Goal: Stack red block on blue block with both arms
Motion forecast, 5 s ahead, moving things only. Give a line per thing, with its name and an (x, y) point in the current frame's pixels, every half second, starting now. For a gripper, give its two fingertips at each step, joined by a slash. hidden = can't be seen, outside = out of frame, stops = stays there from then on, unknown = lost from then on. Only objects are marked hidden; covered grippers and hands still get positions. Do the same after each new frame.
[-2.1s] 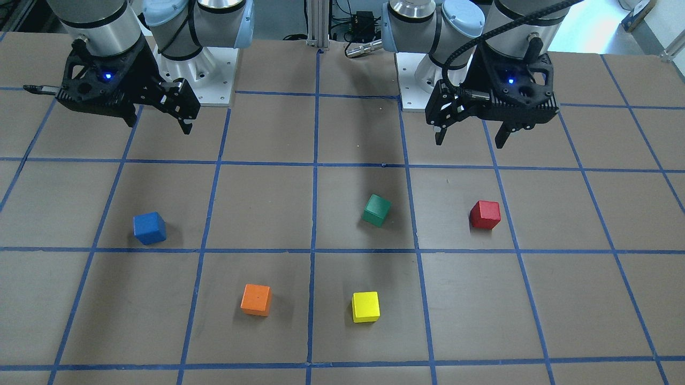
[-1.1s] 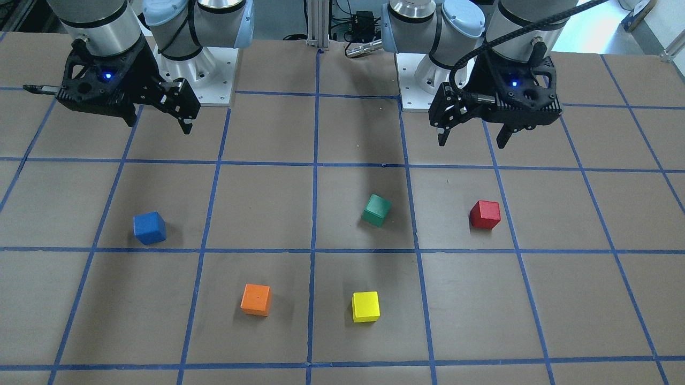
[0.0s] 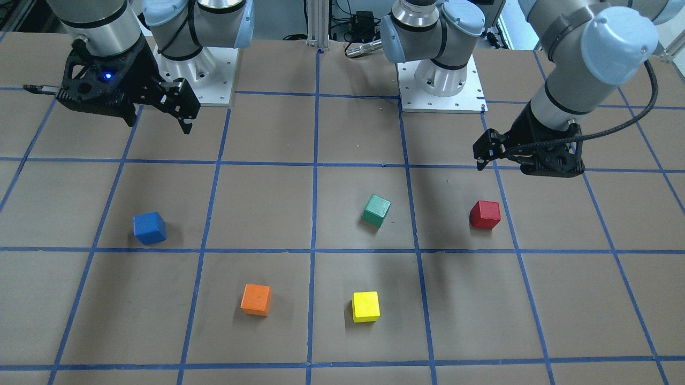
red block: (485, 215) (485, 215) (484, 215) (484, 216) (445, 221) (390, 227) (335, 234) (315, 241) stops
robot's left gripper: (523, 169)/(480, 167) (520, 199)/(481, 193) (510, 216)/(474, 209) (500, 217)/(471, 212) (486, 223)/(465, 220) (416, 237)/(393, 235) (344, 234)/(321, 233) (325, 242)/(303, 240) (338, 249)/(297, 245) (414, 229)/(367, 222) (474, 157)/(425, 151)
robot's right gripper: (188, 131)/(137, 124) (188, 131)/(137, 124) (189, 131)/(139, 124) (190, 130)/(141, 123) (191, 129)/(141, 123) (190, 129)/(141, 123) (186, 132)/(135, 127) (175, 136)/(123, 128) (171, 152)/(121, 143) (191, 190)/(142, 184) (249, 205)/(204, 200)

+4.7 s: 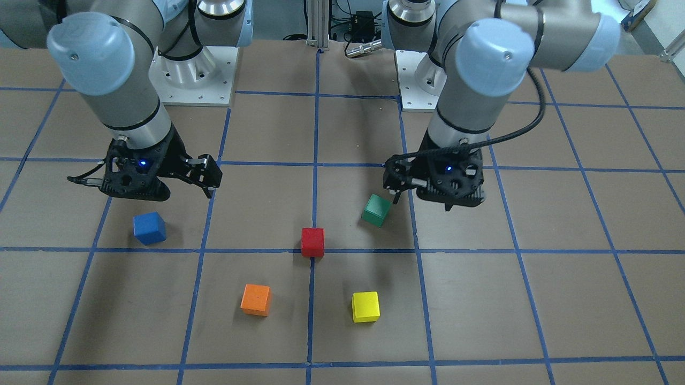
red block: (312, 242) (312, 242) (312, 242) (312, 242) (312, 242) (313, 242) (313, 242) (310, 240) (281, 231) (249, 222) (208, 217)
robot's left gripper: (443, 206)/(396, 200) (485, 145)/(435, 141) (501, 142)/(448, 140) (500, 130)/(447, 128) (497, 127)/(445, 125) stops
robot's right gripper: (208, 194)/(161, 190) (268, 211)/(224, 206) (305, 223)/(264, 216) (323, 229)/(284, 223) (327, 232)/(288, 227) (329, 234)/(292, 230) (331, 235)/(297, 231) (326, 232)/(304, 230) (298, 220)/(275, 218) (249, 208)/(223, 208) (201, 197)/(176, 202)

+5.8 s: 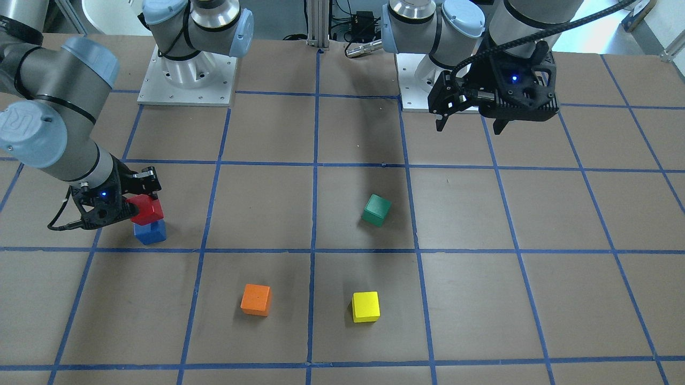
robot's right gripper: (156, 196)/(131, 204) (154, 205)/(130, 214) (153, 208)/(128, 218) (148, 206)/(124, 215) (148, 205)/(125, 214) (153, 202)/(118, 215) (152, 194)/(110, 207) (147, 181)/(99, 191) (158, 171)/(108, 173) (187, 160)/(137, 156) (185, 157)/(134, 153)

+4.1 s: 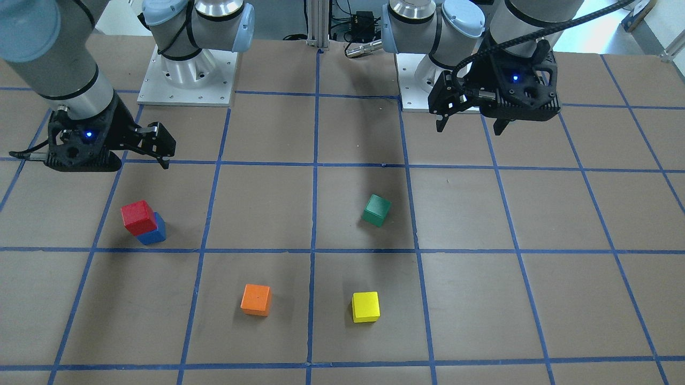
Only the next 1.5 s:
robot's right gripper: (166, 166)/(115, 167) (188, 160)/(138, 156) (184, 154)/(134, 150) (185, 145)/(134, 141)

